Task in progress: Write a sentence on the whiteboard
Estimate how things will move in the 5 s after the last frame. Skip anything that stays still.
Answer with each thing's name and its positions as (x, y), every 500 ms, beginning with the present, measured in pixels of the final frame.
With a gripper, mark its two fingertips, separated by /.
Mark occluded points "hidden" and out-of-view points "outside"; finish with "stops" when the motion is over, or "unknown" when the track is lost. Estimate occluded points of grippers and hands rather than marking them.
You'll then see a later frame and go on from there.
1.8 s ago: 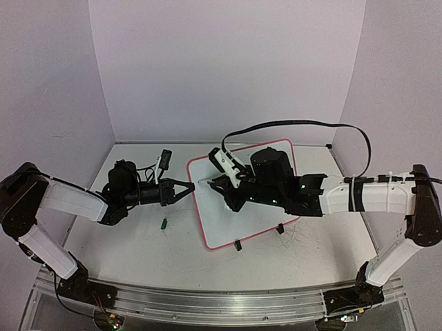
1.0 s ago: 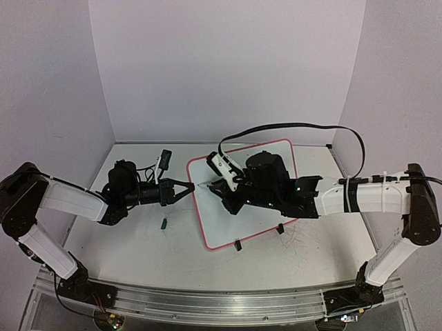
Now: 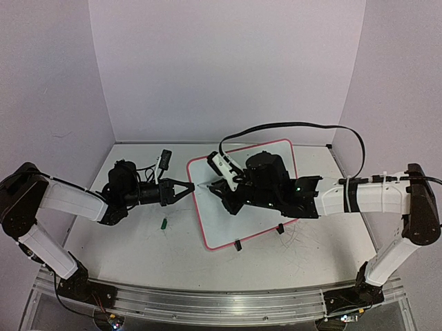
white marker with green tip: (211, 185) (211, 191) (212, 196) (213, 193) (214, 189) (212, 188) (212, 188) (212, 188) (212, 188) (213, 189) (214, 191)
robot's right gripper: (212, 188)/(214, 186) (212, 193)/(214, 191) (213, 201)/(215, 199) (216, 201)/(217, 199) (214, 192)/(216, 190) (212, 190)/(214, 188) (212, 189)/(214, 187) (212, 190)/(214, 188) (213, 189)/(215, 187) (214, 190)/(216, 188) (214, 192)/(216, 191)

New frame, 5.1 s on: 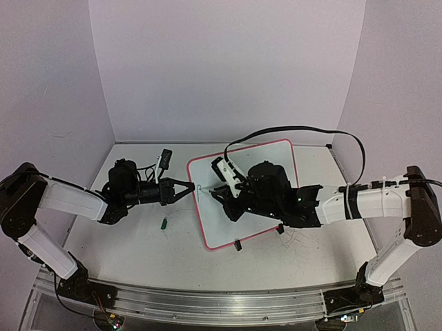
white marker with green tip: (213, 192) (211, 195) (212, 195) (215, 195) (216, 197) (215, 200) (214, 201) (224, 187) (220, 191) (218, 196) (218, 195)
robot's right gripper: (214, 193)/(216, 192) (212, 197)/(214, 195) (213, 196)/(215, 194) (217, 197)/(219, 195) (217, 199)/(219, 197) (216, 202)/(217, 200) (213, 206)/(214, 205) (228, 188)/(230, 187) (221, 193)/(223, 192) (218, 198)/(220, 196) (220, 197)/(221, 195)

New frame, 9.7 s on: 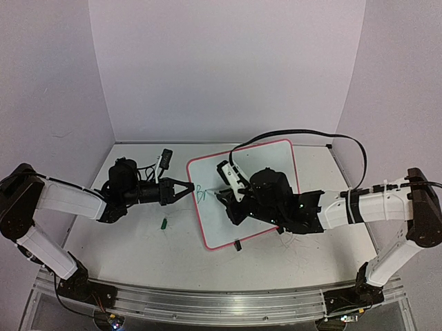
white marker with green tip: (218, 194) (219, 193) (220, 193) (220, 192) (220, 191) (220, 194) (220, 196) (220, 197) (220, 201) (221, 202) (232, 188)
robot's right gripper: (219, 195)/(221, 194) (222, 192)/(224, 191) (220, 194)/(222, 193) (221, 192)/(223, 190) (221, 193)/(223, 192) (221, 197)/(223, 195) (221, 198)/(223, 196) (221, 199)/(223, 197) (222, 202)/(223, 201) (222, 204)/(223, 202) (235, 187)/(237, 185)

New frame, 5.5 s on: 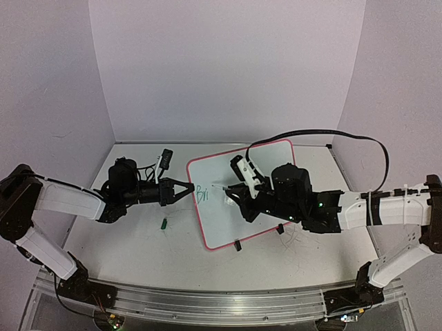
white marker with green tip: (227, 189) (226, 190) (224, 192) (224, 193) (223, 193) (222, 193) (222, 196) stops
robot's right gripper: (228, 191)/(229, 190) (225, 194)/(227, 193) (225, 194)/(227, 192) (225, 195)/(227, 193) (224, 195)/(225, 193) (223, 195)/(224, 194) (223, 199)/(225, 198) (223, 200)/(225, 199) (225, 198)/(227, 197) (224, 195)/(226, 193) (224, 199)/(226, 197)

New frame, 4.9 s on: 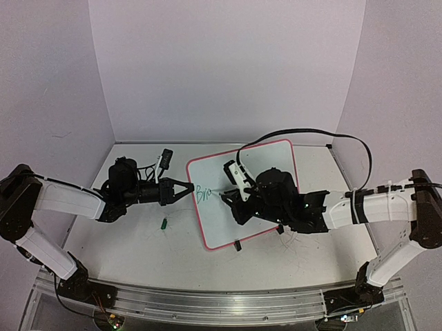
white marker with green tip: (223, 194) (224, 202) (224, 208) (223, 206) (225, 197) (226, 190) (226, 190) (225, 189) (224, 189) (224, 192) (225, 199)
robot's right gripper: (224, 196)/(226, 195) (225, 203)/(227, 202) (225, 209)/(227, 208) (221, 209)/(223, 208) (228, 195)/(229, 194) (226, 193)/(227, 191) (226, 193)/(228, 191) (225, 191)/(227, 190) (225, 190)/(226, 189) (225, 194)/(227, 193) (227, 201)/(228, 200)

